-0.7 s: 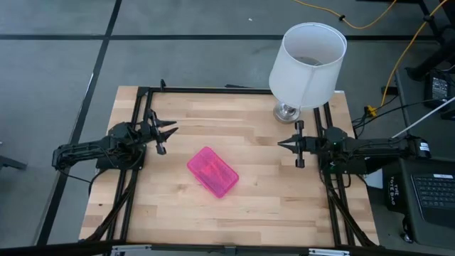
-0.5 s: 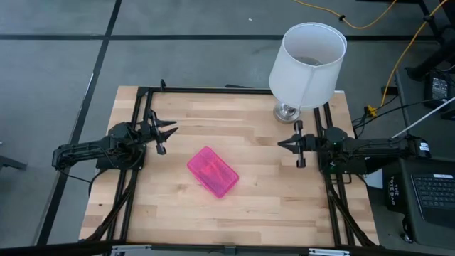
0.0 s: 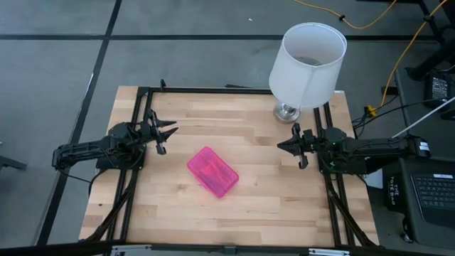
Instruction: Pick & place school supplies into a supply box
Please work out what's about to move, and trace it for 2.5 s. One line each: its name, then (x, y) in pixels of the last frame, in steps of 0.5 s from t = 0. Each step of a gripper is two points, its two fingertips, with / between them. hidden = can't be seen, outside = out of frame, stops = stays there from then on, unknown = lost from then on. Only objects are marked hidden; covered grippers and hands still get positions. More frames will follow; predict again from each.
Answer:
robot's right gripper: (278, 146)/(278, 145) (285, 156)/(284, 155) stops

